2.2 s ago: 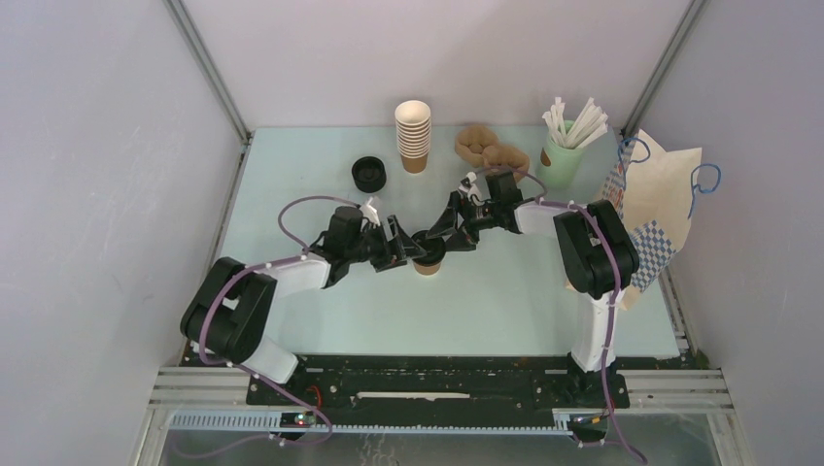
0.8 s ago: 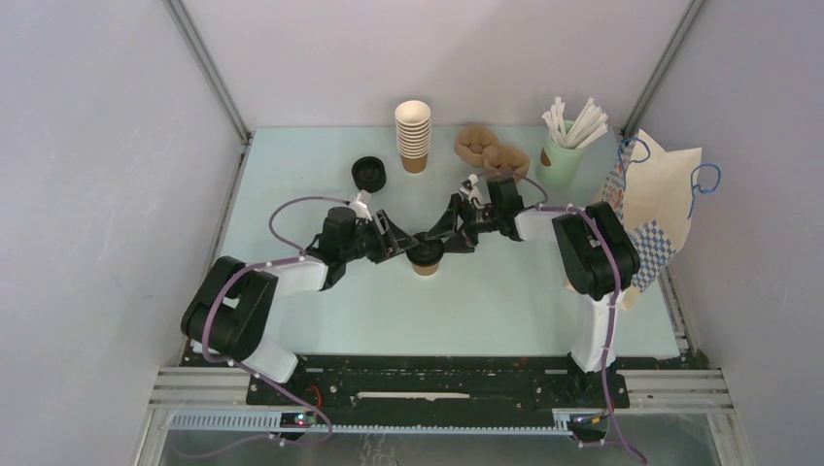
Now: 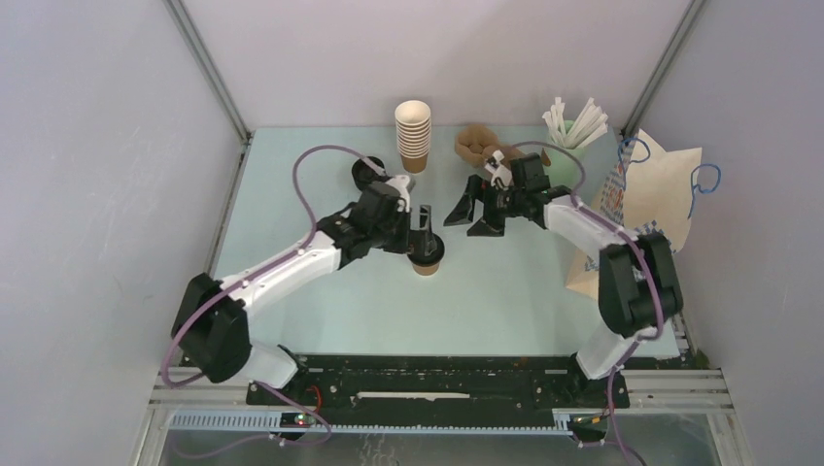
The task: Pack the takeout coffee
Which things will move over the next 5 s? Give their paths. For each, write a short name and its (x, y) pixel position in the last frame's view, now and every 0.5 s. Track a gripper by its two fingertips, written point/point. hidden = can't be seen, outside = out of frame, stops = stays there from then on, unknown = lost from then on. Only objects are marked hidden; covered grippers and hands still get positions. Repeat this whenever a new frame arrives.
brown coffee cup with black lid: (426, 254) (425, 252) (415, 245) (391, 230) (341, 205) stops
robot's left gripper: (401, 241)/(433, 245) (401, 244)/(434, 254) (409, 239)/(433, 247) (376, 223)/(400, 226) (328, 203)/(352, 199) (325, 206)/(359, 201) (344, 189)/(378, 189) (357, 213)/(389, 218) (365, 213)/(395, 219) stops
robot's right gripper: (445, 223)/(466, 233) (471, 245)/(499, 248) (476, 256)/(504, 259) (481, 259)/(510, 261) (486, 260)/(515, 261) (530, 220)/(570, 221) (540, 201)/(584, 201) (482, 170)/(507, 160) (489, 161)/(511, 156) (482, 146)/(508, 152) (484, 143)/(506, 152)

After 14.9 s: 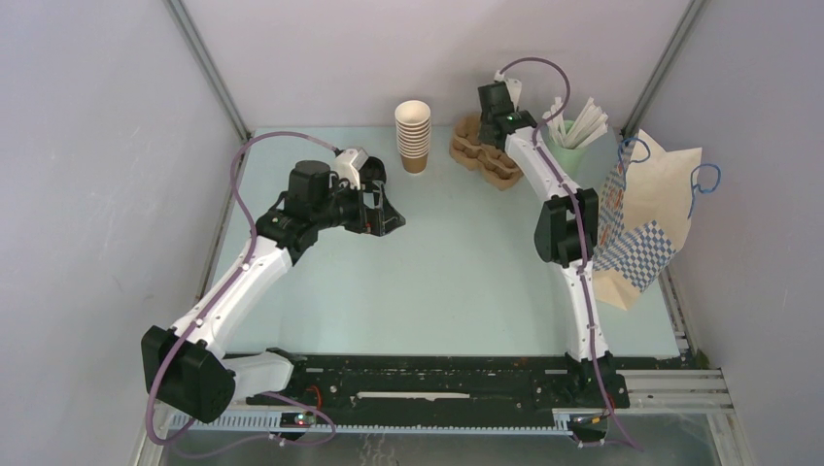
brown pulp cup carrier: (489, 143) (492, 144) (495, 143) (492, 153) (518, 153) (602, 174) (684, 202) (689, 218) (700, 229) (695, 232) (598, 226)
checkered paper bag with blue handles: (637, 221) (637, 221) (637, 221) (637, 221) (637, 221) (637, 221) (637, 221) (637, 221) (637, 221) (631, 219) (512, 232)
robot's left gripper: (377, 215)/(404, 221) (377, 215)/(404, 221) (377, 215)/(404, 221) (377, 216)/(405, 221) (381, 198)/(404, 200) (487, 193)/(508, 195) (597, 168)/(613, 167) (611, 167)/(630, 165) (621, 179)/(630, 175) (620, 178)/(620, 178) (518, 170)/(518, 170)
robot's right gripper: (489, 137)/(502, 140) (491, 139)/(503, 142) (493, 139)/(506, 141) (491, 142)/(504, 143) (511, 152)/(527, 152) (664, 172)/(683, 177) (685, 203)/(704, 207) (692, 218)/(710, 222) (703, 227)/(721, 231) (699, 229)/(717, 233) (601, 221)/(618, 218)

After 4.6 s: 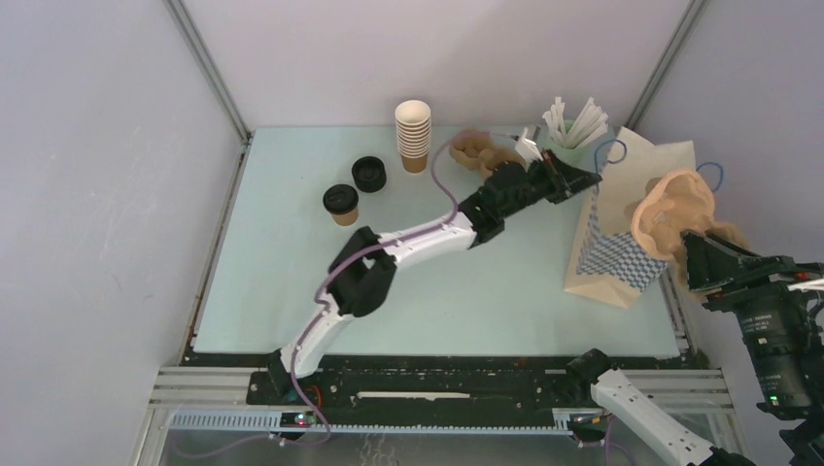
brown pulp cup carrier: (691, 232) (564, 224) (501, 246) (470, 262) (457, 271) (443, 272) (425, 265) (419, 265) (424, 269) (425, 270) (404, 244)
checkered paper bag with blue handles: (628, 218) (469, 237) (440, 235) (426, 260) (405, 298) (406, 293) (416, 281) (422, 272) (423, 266) (421, 258) (404, 245)
robot's left gripper: (599, 175)/(599, 175) (492, 192)/(492, 192) (431, 231)/(431, 231) (417, 227)/(417, 227) (417, 226)/(417, 226) (421, 229)/(421, 229) (425, 218)/(425, 218) (417, 209)/(417, 209) (377, 219)/(396, 218) (386, 202)/(414, 204) (413, 188)/(413, 188)
robot's right gripper: (688, 228)/(706, 232) (562, 223)/(577, 217) (492, 247)/(497, 231) (476, 260)/(474, 240) (458, 274)/(452, 257) (451, 264)/(450, 249) (441, 253)/(441, 253) (435, 272)/(438, 269) (436, 268)/(444, 264) (438, 263)/(447, 258) (438, 259)/(448, 254)

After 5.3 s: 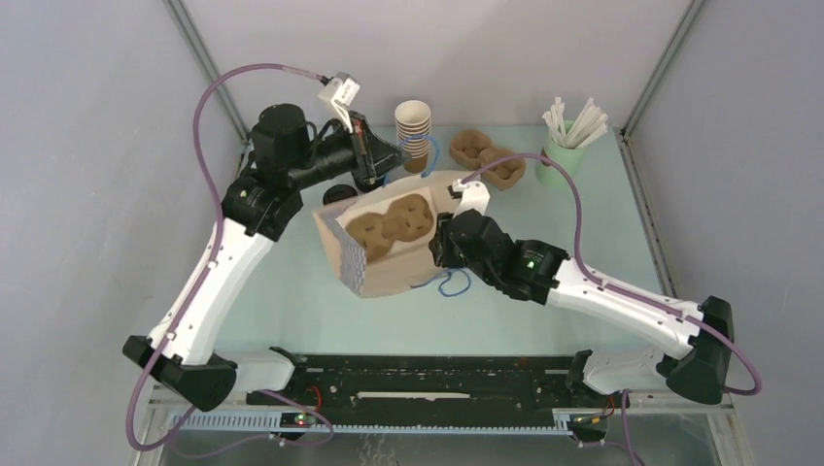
brown pulp cup carrier: (390, 227) hidden hidden hidden hidden hidden hidden hidden (391, 255) hidden hidden
checkered paper bag with blue handles: (393, 236) (400, 254) (413, 267) (424, 272) (430, 272) (434, 279) (432, 283) (407, 271) (397, 262) stops
robot's left gripper: (411, 156)/(411, 156) (429, 248)/(429, 248) (462, 249)/(462, 249) (496, 272)/(496, 272) (471, 239)/(471, 239) (478, 223)/(478, 223) (471, 254)/(471, 254) (423, 228)/(423, 228) (416, 191)/(416, 191) (422, 235)/(422, 235) (427, 233)/(427, 233)
robot's right gripper: (432, 243)/(444, 241) (444, 274)/(457, 273) (440, 264)/(458, 268) (473, 285)/(487, 293) (463, 275)/(474, 282) (446, 257)/(457, 263) (450, 268)/(465, 275) (453, 258)/(471, 263) (427, 260)/(445, 265) (464, 257)/(485, 266) (452, 272)/(468, 283)

